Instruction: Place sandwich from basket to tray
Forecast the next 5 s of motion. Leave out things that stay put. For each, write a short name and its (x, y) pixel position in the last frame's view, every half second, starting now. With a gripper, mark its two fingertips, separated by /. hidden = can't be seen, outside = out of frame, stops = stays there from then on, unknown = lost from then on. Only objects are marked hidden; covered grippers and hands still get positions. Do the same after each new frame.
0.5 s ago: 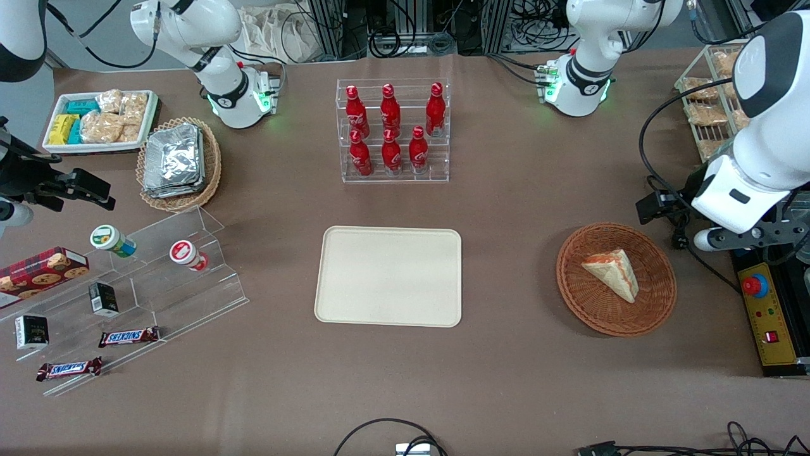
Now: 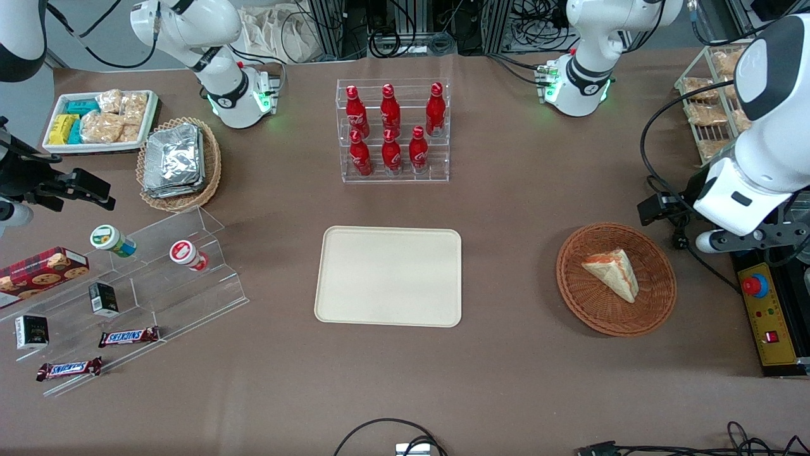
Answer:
triangular sandwich: (613, 272) (613, 272) (613, 272) (613, 272) (613, 272) (613, 272) (615, 270) (643, 265) (552, 262) (472, 277) (443, 283)
gripper: (645, 221)/(695, 215) (631, 250)/(672, 232) (603, 264)/(632, 241) (595, 265)/(621, 243) (602, 270)/(626, 247) (602, 273)/(622, 253) (611, 264)/(620, 257) (643, 251)/(651, 249) (554, 240)/(564, 241) (469, 252)/(477, 253) (440, 268)/(448, 269)

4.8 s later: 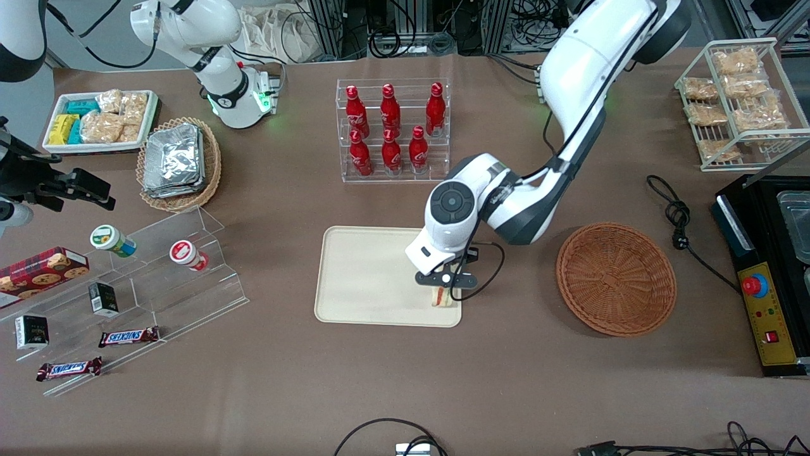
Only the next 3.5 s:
gripper: (443, 263)/(451, 263) (443, 273)/(450, 273) (435, 277)/(450, 277) (425, 288)/(461, 286) (524, 303)/(565, 295) (618, 258)/(667, 253) (652, 229)/(702, 224) (645, 206)/(695, 203)

